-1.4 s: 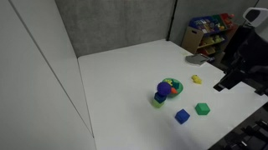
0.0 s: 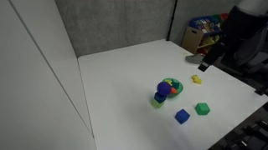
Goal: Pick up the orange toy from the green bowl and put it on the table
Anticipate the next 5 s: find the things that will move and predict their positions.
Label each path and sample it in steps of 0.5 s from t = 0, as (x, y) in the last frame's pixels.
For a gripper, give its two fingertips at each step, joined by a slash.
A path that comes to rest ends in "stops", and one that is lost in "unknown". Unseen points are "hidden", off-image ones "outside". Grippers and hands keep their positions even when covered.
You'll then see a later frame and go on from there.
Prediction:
gripper: (214, 59)/(203, 70) (202, 49)/(190, 56) (193, 55)/(180, 59) (190, 62)/(177, 64) (190, 71)/(177, 73) (189, 80)/(176, 82) (189, 81)/(176, 83) (186, 83)/(173, 85) (181, 87)/(169, 87) (180, 90)/(168, 90) (177, 91)/(171, 91)

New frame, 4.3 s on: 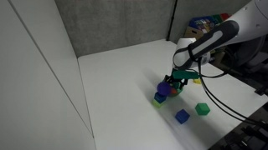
orange toy: (173, 90) (173, 90) (172, 87) (172, 79) (180, 70) (193, 74) (196, 83) (195, 87) stops
gripper: (180, 89)/(168, 89) (179, 91)/(170, 91) (175, 90)/(170, 90) (173, 79)/(170, 79) (182, 72)/(180, 71) (195, 75)/(193, 74) (199, 84)/(197, 84) (202, 83)/(193, 81) (200, 73)/(187, 72) (194, 65)/(181, 65) (202, 56)/(188, 57)

